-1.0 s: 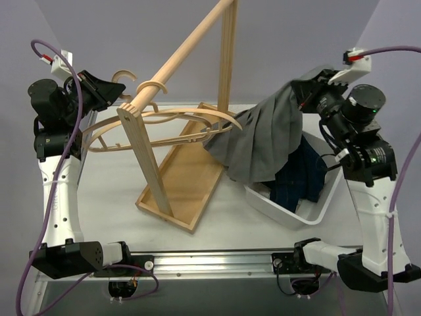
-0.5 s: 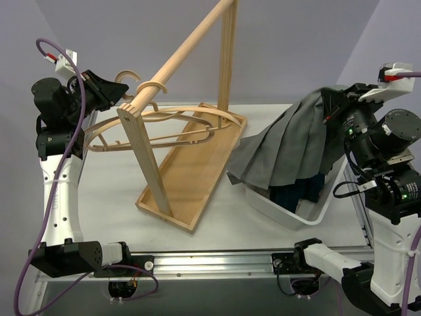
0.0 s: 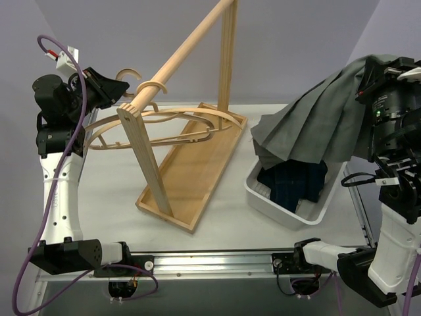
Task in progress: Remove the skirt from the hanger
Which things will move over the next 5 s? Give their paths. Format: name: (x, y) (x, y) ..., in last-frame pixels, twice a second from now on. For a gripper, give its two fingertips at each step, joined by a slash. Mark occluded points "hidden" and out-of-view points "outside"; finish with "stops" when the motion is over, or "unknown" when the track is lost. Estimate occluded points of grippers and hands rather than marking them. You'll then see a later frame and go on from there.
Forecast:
grey pleated skirt: (320, 118) (312, 143) (296, 160) (289, 166) (290, 168) stops
wooden hanger with rounded ends: (149, 125) (150, 125) (152, 126) (152, 127) (151, 129) (152, 129) (158, 129) (164, 128) (174, 126) (186, 121) (190, 98)
wooden hanger with pointed ends: (160, 122) (160, 122) (160, 122) (160, 122) (160, 122) (160, 122) (160, 122) (165, 125) (171, 128) (168, 126) (162, 124)
robot's left gripper: (124, 84)/(127, 83) (129, 84)/(132, 83) (129, 84)/(132, 83) (131, 84)/(134, 83) (131, 87)/(134, 87) (133, 89)/(137, 88) (143, 88)/(146, 87) (155, 85)/(158, 85) (158, 82)/(161, 82) (130, 84)/(151, 79) (94, 104)/(118, 91)
robot's right gripper: (371, 54)/(371, 54) (347, 81)/(347, 81) (314, 136)/(314, 136) (290, 176)/(290, 176) (288, 162)/(299, 172) (277, 138)/(301, 146) (248, 120)/(262, 119) (223, 129)/(230, 125) (214, 138)/(214, 138) (220, 132)/(220, 132) (228, 99)/(228, 99)

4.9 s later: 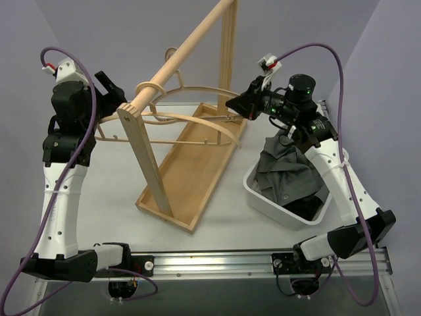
wooden hanger with rounded ends: (189, 99) (190, 93) (194, 85) (206, 79) (216, 96) (214, 100) (206, 100) (199, 99) (190, 96) (189, 82) (192, 87)
wooden hanger with pointed ends: (162, 124) (161, 124) (162, 122) (163, 125) (163, 123) (172, 125) (185, 131) (180, 131) (180, 130) (167, 130) (170, 125)
robot's left gripper: (98, 101)/(122, 89) (79, 101)/(104, 85) (69, 93)/(96, 78) (74, 90)/(101, 76) (84, 90)/(111, 79) (82, 102)/(110, 92) (91, 123)/(117, 113) (92, 131)/(119, 122) (90, 143)/(117, 134) (93, 154)/(119, 145) (103, 172)/(125, 159)
robot's right gripper: (227, 101)/(227, 101) (228, 93)/(228, 93) (231, 85)/(231, 85) (244, 76)/(244, 76) (257, 92)/(257, 92) (256, 112)/(256, 112) (254, 131)/(256, 130) (251, 134)/(272, 131) (246, 141)/(266, 135) (234, 145)/(250, 138) (262, 159)/(283, 159)

